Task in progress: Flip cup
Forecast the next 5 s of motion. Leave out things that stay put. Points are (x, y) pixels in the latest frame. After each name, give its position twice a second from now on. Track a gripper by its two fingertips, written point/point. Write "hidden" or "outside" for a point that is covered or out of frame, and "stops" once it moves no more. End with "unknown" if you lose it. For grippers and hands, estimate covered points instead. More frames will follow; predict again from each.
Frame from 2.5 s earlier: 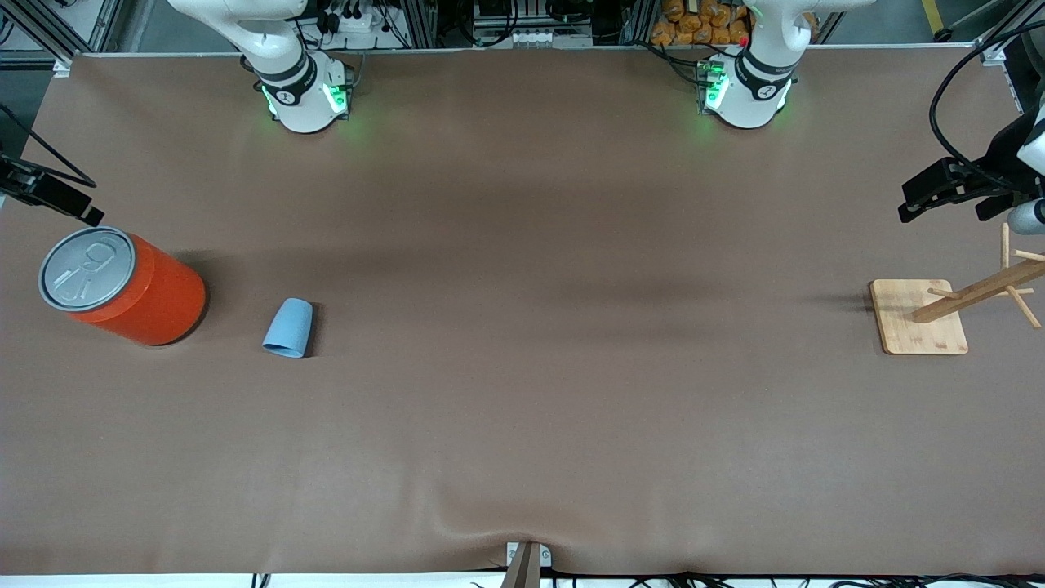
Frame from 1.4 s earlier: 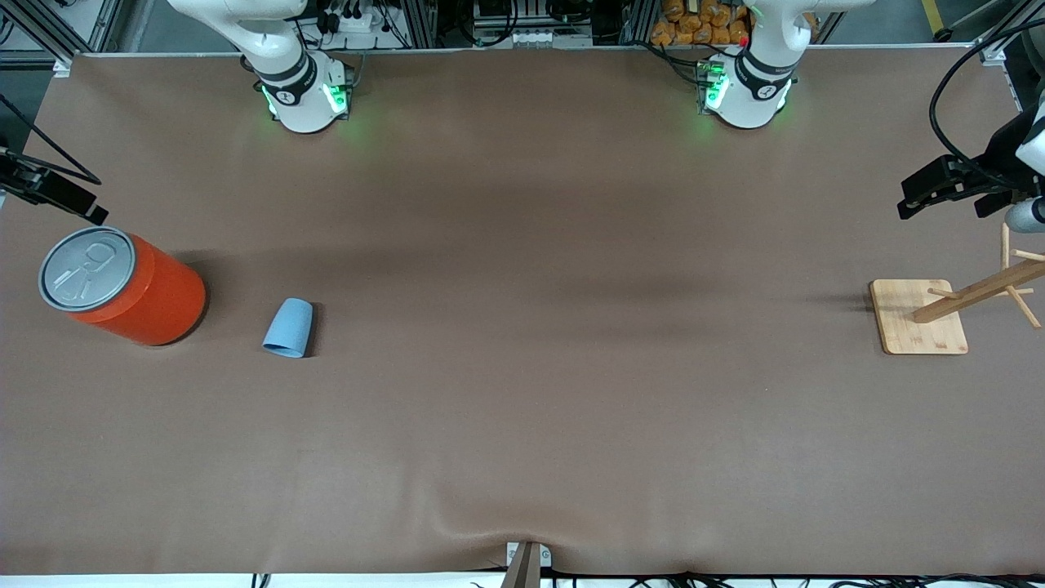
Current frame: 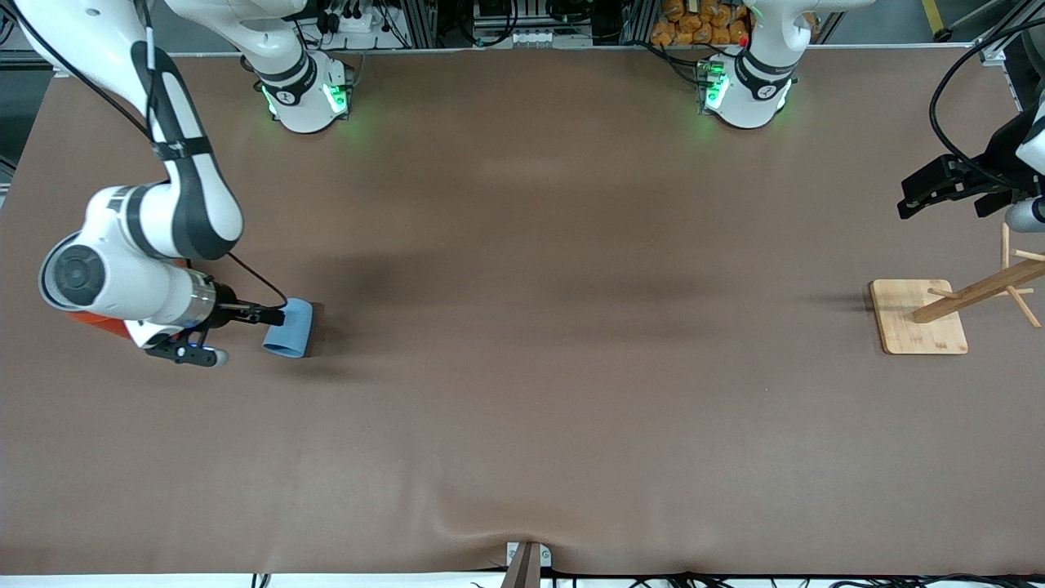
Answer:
blue cup: (289, 328) (291, 329) (292, 330) (315, 345) (408, 347) (510, 313) (529, 292) (541, 291) stops
robot's left gripper: (904, 213)/(974, 210) (904, 213)/(974, 210) (903, 213)/(973, 210) (901, 213)/(971, 210) (901, 212)/(972, 210) (900, 212)/(971, 210) (899, 212)/(970, 210) (889, 216)/(958, 215) (827, 246)/(883, 251) (745, 299)/(785, 311) (660, 305)/(696, 317)
robot's right gripper: (236, 312)/(279, 320) (256, 321)/(298, 324) (274, 329)/(308, 329) (287, 351)/(321, 336) (379, 360)/(409, 329) (497, 327)/(509, 293) (534, 300)/(538, 270) (543, 304)/(546, 274) (544, 308)/(548, 271) (547, 288)/(552, 249) (497, 276)/(513, 232)

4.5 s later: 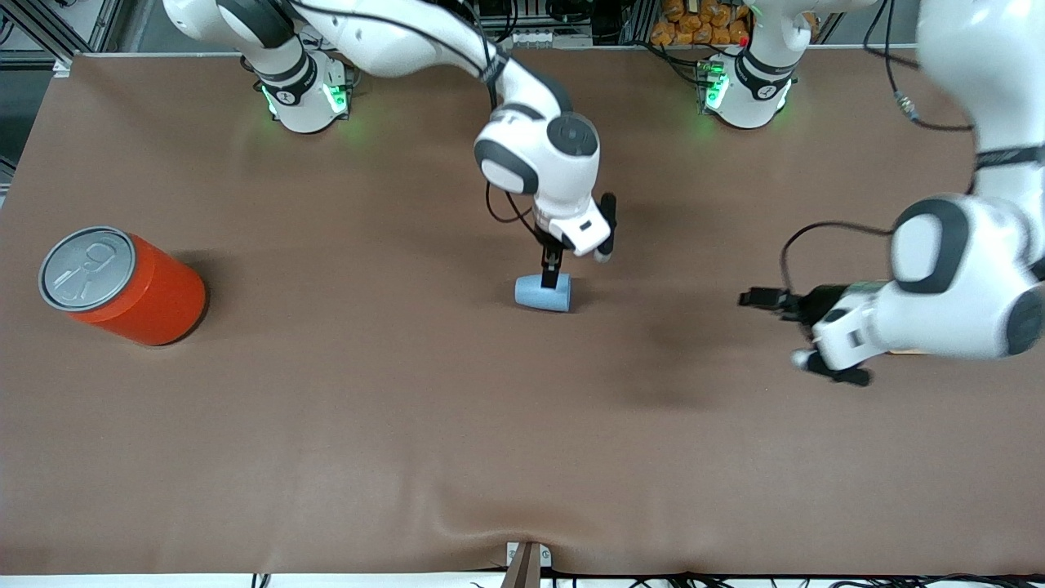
blue cup: (544, 292) (544, 292) (544, 292) (544, 292) (544, 292) (544, 292) (544, 292) (554, 295) (567, 299) hidden hidden
robot's left gripper: (742, 300)/(782, 312) (658, 305)/(694, 317) (593, 275)/(630, 284) (563, 265)/(601, 271) (531, 268)/(568, 271) (530, 284)/(568, 286) (531, 284)/(566, 286) (532, 287)/(543, 288) (563, 305)/(566, 305) (666, 361)/(669, 360) (695, 360)/(699, 360)
robot's right gripper: (547, 286)/(552, 247) (493, 278)/(509, 234) (318, 348)/(362, 306) (164, 364)/(226, 331) (52, 293)/(117, 302) (42, 231)/(91, 246) (36, 220)/(87, 240) (26, 215)/(75, 234) (19, 209)/(76, 228) (11, 212)/(76, 224) (20, 212)/(86, 221)

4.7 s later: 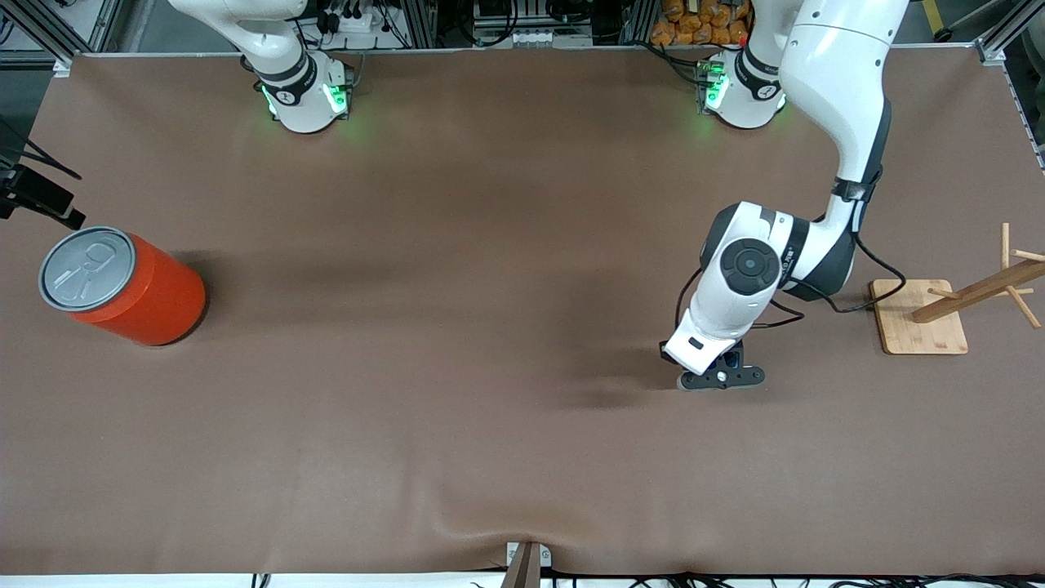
robot's left gripper: (686, 365)/(690, 365) (690, 359)/(694, 359) (680, 363)/(684, 363) (666, 370)/(694, 369) (684, 361)/(738, 357) (818, 298)/(883, 298) (856, 212)/(924, 214) (867, 194)/(937, 196) (870, 200)/(938, 200) (873, 203)/(942, 202) (872, 206)/(941, 209)

